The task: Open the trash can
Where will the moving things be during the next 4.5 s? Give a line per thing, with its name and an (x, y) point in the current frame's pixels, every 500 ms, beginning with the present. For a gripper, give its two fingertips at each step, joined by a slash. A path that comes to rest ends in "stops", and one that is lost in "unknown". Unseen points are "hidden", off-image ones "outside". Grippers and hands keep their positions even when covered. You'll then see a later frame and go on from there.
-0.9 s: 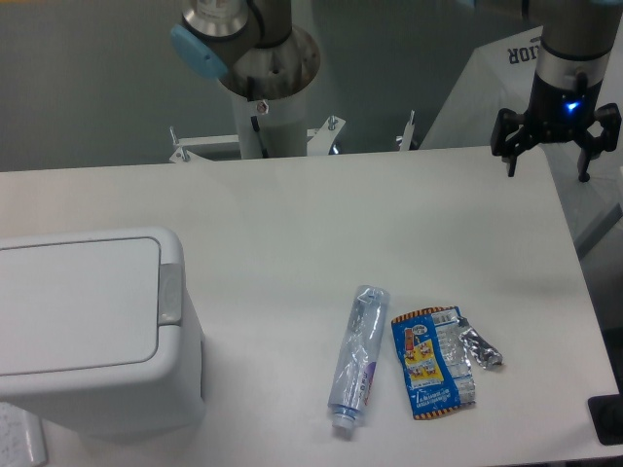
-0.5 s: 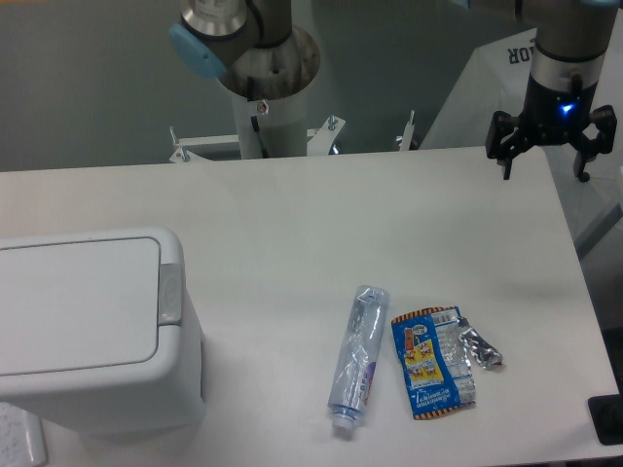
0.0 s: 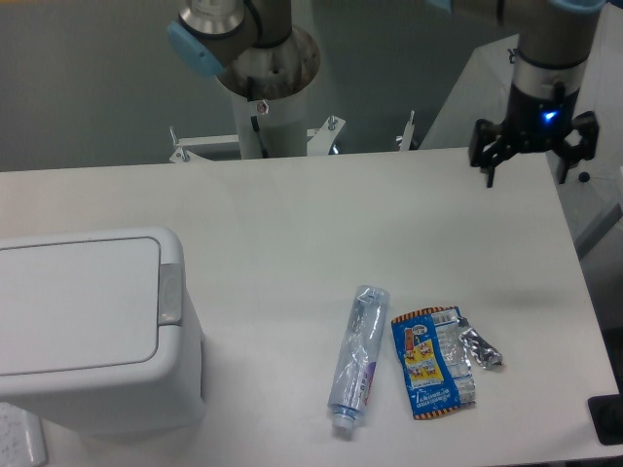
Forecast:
gripper: (562, 179)/(494, 183) (510, 204)/(446, 216) (479, 232)/(419, 247) (423, 261)/(362, 277) (386, 269)/(327, 289) (324, 287)/(262, 302) (254, 293)/(179, 298) (253, 296)/(178, 301) (261, 294)/(187, 301) (257, 282)/(182, 288)

